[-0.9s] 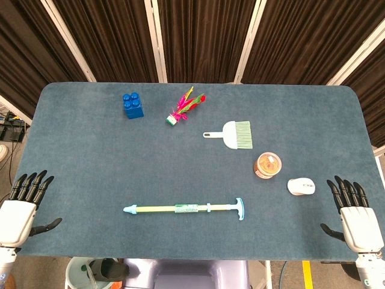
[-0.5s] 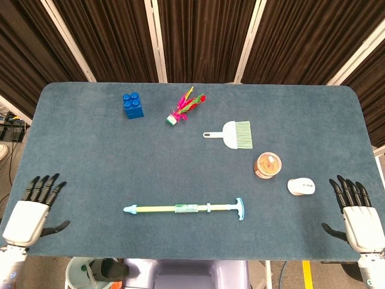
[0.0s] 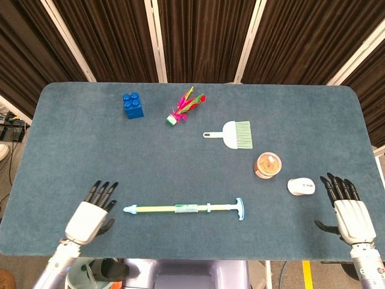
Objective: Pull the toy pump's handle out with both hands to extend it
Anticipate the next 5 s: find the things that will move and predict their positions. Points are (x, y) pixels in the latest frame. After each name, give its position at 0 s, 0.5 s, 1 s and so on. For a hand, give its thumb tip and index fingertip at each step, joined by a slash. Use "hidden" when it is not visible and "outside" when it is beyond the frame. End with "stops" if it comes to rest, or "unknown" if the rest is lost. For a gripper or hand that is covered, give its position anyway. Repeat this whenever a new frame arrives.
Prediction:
blue and yellow toy pump: (185, 208) (187, 208) (189, 207) (194, 204) (204, 212) (210, 214) (215, 214) (221, 217) (224, 222) (230, 217) (232, 215)
left robot hand: (114, 220)/(116, 201) (137, 219)/(142, 202) (150, 214)/(155, 199) (155, 214)/(159, 201) (165, 222)/(168, 208) (170, 223)/(174, 209) (176, 223)/(180, 209) (182, 225)/(186, 210) (185, 223)/(188, 210) (181, 221)/(183, 208) (174, 227)/(176, 211)
right robot hand: (315, 221)/(320, 176) (319, 219)/(325, 175) (323, 218)/(331, 173) (319, 222)/(323, 179) (296, 228)/(297, 193) (277, 228)/(277, 199) (269, 228)/(268, 201) (263, 228)/(262, 205) (265, 228)/(266, 207) (280, 220)/(281, 199) (295, 210)/(295, 190)

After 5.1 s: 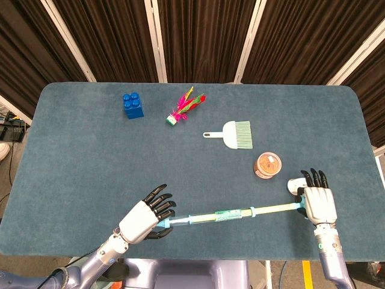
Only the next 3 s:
blue and yellow toy pump: (232, 214) (232, 213) (233, 211) (234, 210) (235, 208) (233, 199) (232, 194)
left robot hand: (172, 228)/(174, 213) (165, 229)/(167, 214) (157, 232)/(159, 217) (153, 233)/(155, 218) (153, 228)/(155, 213) (147, 207)/(150, 186) (130, 195)/(132, 163)
right robot hand: (298, 208)/(298, 188) (308, 201)/(310, 182) (320, 195)/(324, 175) (326, 191)/(330, 171) (328, 190)/(332, 171) (325, 196)/(330, 164) (321, 198)/(327, 158)

